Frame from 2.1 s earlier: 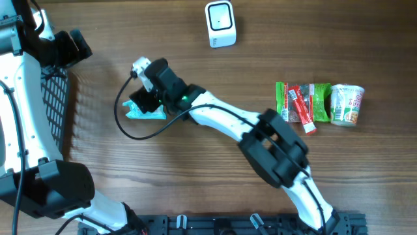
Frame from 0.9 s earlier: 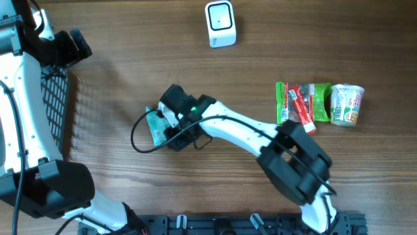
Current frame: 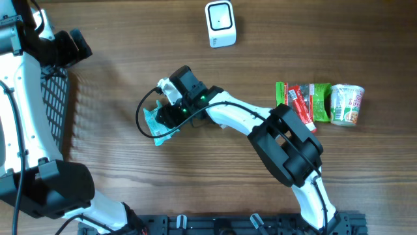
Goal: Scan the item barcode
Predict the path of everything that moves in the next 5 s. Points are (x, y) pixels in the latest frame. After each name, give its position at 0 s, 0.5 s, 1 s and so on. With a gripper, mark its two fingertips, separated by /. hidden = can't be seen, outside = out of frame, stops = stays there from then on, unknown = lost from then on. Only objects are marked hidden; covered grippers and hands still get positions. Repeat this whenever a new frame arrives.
teal snack packet: (161, 124) (161, 124) (173, 120) (173, 117) (185, 113) (194, 113) (219, 83) (248, 18) (226, 7) (222, 12) (261, 75)
right gripper: (157, 114)/(164, 124) (156, 113)/(163, 125) (175, 108)/(179, 113) (178, 108)/(181, 113) (192, 103)/(195, 107) (201, 102)/(203, 106) (228, 71)/(229, 75) (261, 7)/(263, 13) (223, 3)/(227, 7) (214, 5)/(217, 7) (256, 63)/(256, 66)

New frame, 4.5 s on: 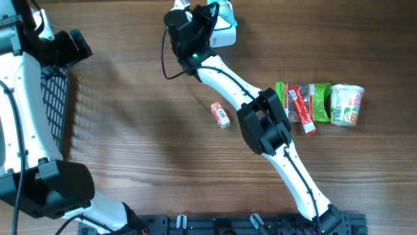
teal snack packet: (222, 12) (261, 75) (293, 125) (305, 142) stops
small red and white pack: (220, 115) (220, 115) (220, 115) (220, 115) (220, 115) (215, 119) (207, 124) (207, 124) (205, 125) (205, 121) (229, 90)
right gripper: (214, 5)/(217, 7) (256, 63)/(256, 66) (279, 97)/(276, 104) (248, 60)/(246, 84) (222, 106)/(213, 114) (223, 106)/(215, 116) (215, 101)/(216, 116) (208, 111)/(214, 129) (208, 114)/(214, 132) (209, 113)/(213, 129) (234, 84)/(237, 99)

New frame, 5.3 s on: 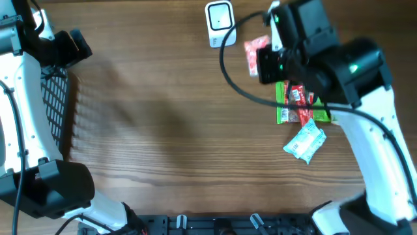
small red and white pack: (258, 55) (237, 30) (215, 4) (227, 8) (232, 13) (260, 43) (268, 100) (270, 111) stops
right gripper: (261, 50)/(263, 65) (240, 28)/(236, 35) (218, 7)/(210, 4) (233, 12)/(223, 5) (237, 15)/(230, 13) (258, 38)/(261, 53) (265, 88)/(266, 107) (255, 71)/(256, 92) (247, 49)/(248, 72) (248, 47)/(249, 70) (249, 44)/(249, 68)

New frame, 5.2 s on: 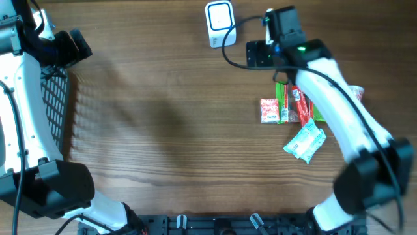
left gripper: (90, 54)/(77, 30) (90, 54)/(77, 30) (90, 54)/(77, 30) (90, 54)/(77, 30) (90, 54)/(77, 30) (90, 54)/(77, 30) (90, 54)/(77, 30) (94, 56)/(81, 31) (111, 72)/(93, 43) (115, 104)/(74, 87) (122, 128)/(66, 121)
right gripper: (249, 43)/(250, 67) (391, 43)/(330, 43) (399, 128)/(349, 129) (361, 114)/(317, 122) (326, 117)/(289, 121) (324, 116)/(285, 123) stops

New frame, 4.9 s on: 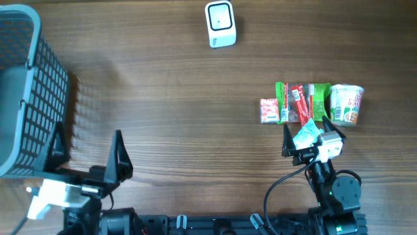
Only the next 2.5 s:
left gripper: (118, 130)/(59, 122) (137, 120)/(93, 117) (143, 121)/(105, 121) (142, 122)/(102, 123) stops

